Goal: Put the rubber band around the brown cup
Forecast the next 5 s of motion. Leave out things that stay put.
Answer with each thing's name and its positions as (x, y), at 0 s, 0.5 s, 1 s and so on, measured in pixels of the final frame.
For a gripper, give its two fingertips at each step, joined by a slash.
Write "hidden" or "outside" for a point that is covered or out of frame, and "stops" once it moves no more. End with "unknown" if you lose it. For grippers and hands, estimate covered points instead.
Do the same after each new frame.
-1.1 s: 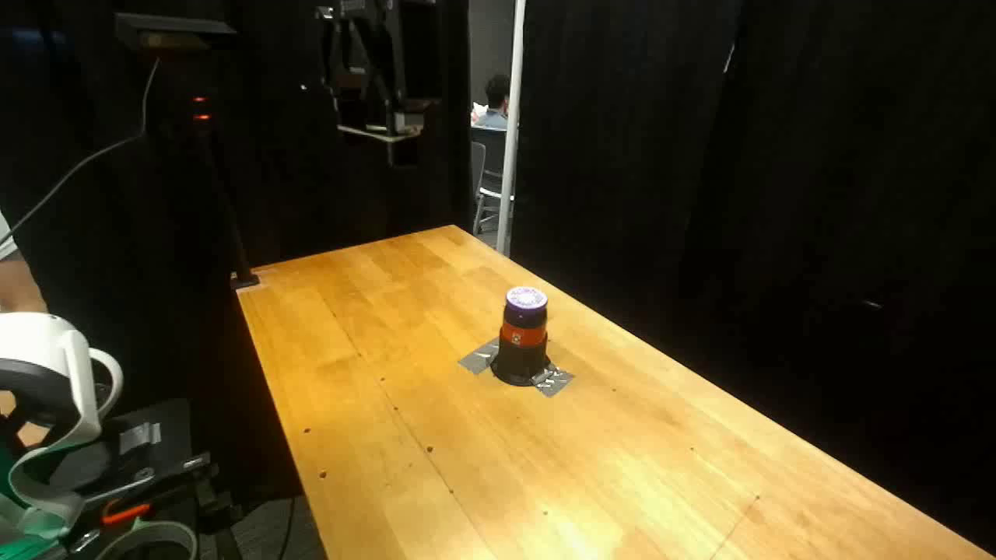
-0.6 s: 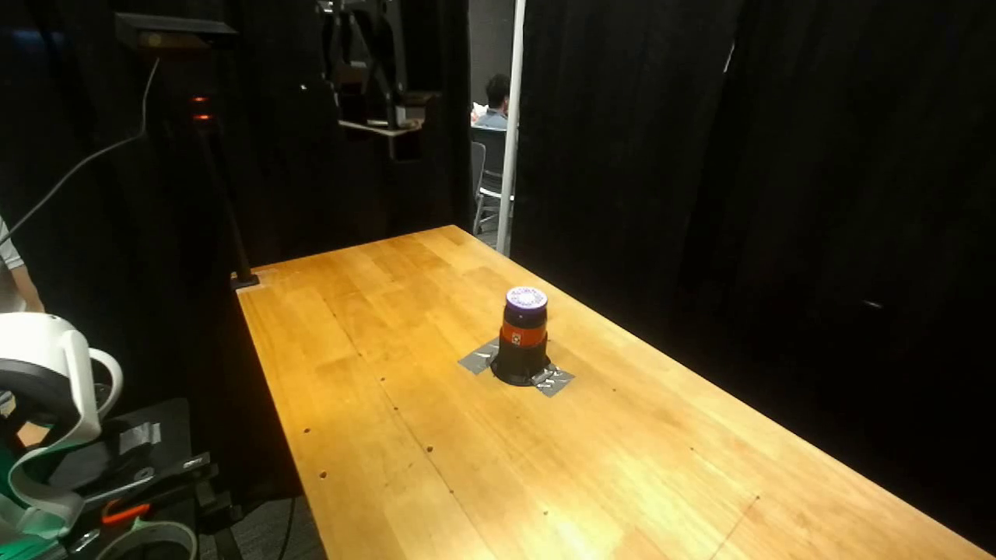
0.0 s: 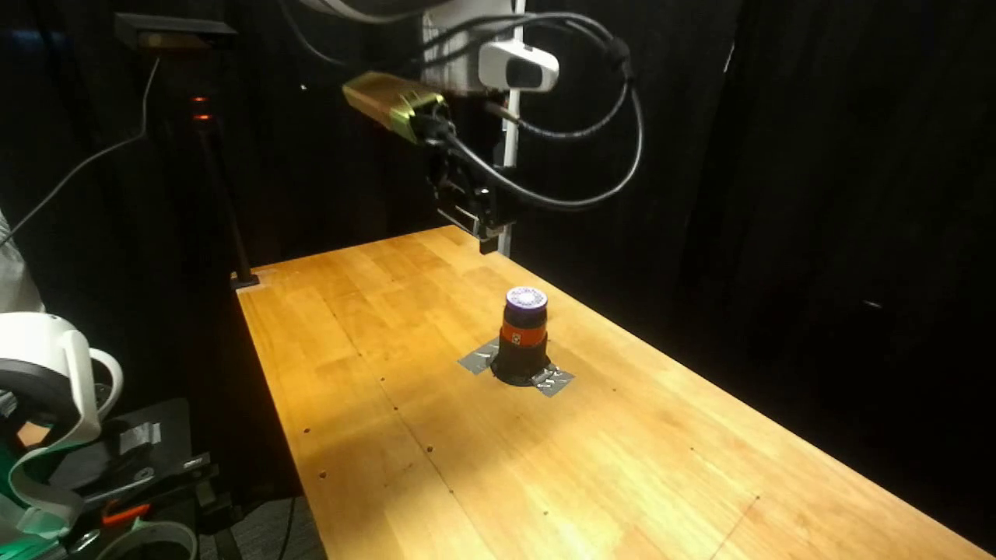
thin rubber band: (468, 224) (500, 255) (544, 276) (541, 290) (542, 298) (544, 301) (545, 302) (536, 303) (525, 305) (517, 313) (514, 322)
gripper: (488, 250)/(449, 221) (517, 281)/(482, 255) (560, 298)/(524, 275) (558, 316)/(522, 293) (554, 322)/(520, 295) (555, 330)/(523, 302) (555, 328)/(521, 300) (570, 331)/(536, 303) (547, 328)/(514, 298) (525, 345)/(490, 310) (526, 353)/(493, 318)

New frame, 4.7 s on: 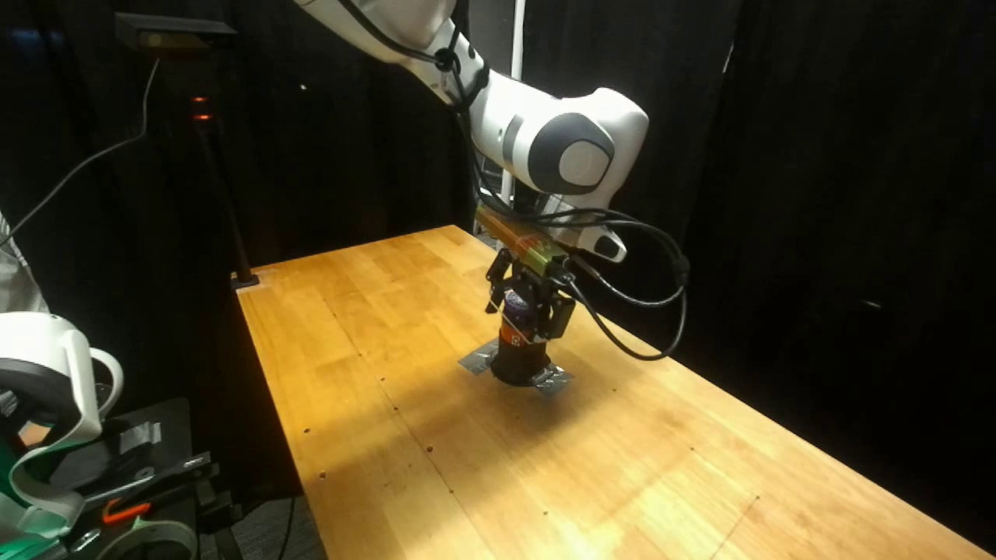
gripper: (525, 351)/(491, 315) (523, 354)/(493, 319) (520, 355)/(494, 321) (513, 353)/(488, 320) (519, 352)/(495, 320) (509, 346)/(494, 327) (504, 343)/(502, 340) (506, 338)/(504, 333) (502, 324)/(499, 320) (510, 332)/(508, 327) (504, 322)/(501, 317)

